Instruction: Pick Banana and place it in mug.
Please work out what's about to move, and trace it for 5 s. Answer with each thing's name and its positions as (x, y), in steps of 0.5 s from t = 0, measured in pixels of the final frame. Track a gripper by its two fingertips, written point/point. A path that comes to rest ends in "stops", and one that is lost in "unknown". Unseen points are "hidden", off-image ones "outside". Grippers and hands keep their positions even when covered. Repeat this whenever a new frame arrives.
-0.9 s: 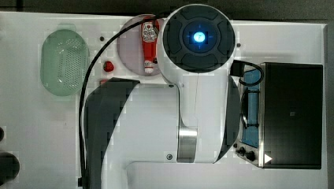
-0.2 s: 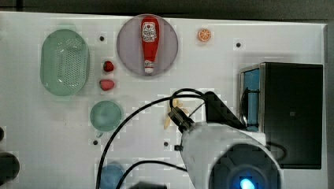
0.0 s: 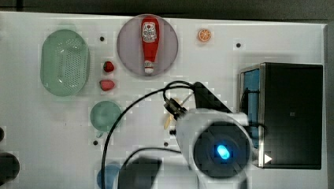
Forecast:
peeled yellow banana: (175, 113) hidden hidden hidden hidden hidden hidden hidden hidden (108, 124) (107, 120)
gripper: (200, 133)/(176, 110) (187, 130)/(164, 122) (185, 116)/(163, 112) (182, 120)/(166, 118) (179, 117)/(171, 116) (189, 118)/(178, 116) (189, 112)/(176, 109) (151, 124)/(138, 122) (106, 128)/(95, 125) (107, 124)/(98, 120) (110, 123)/(96, 114)

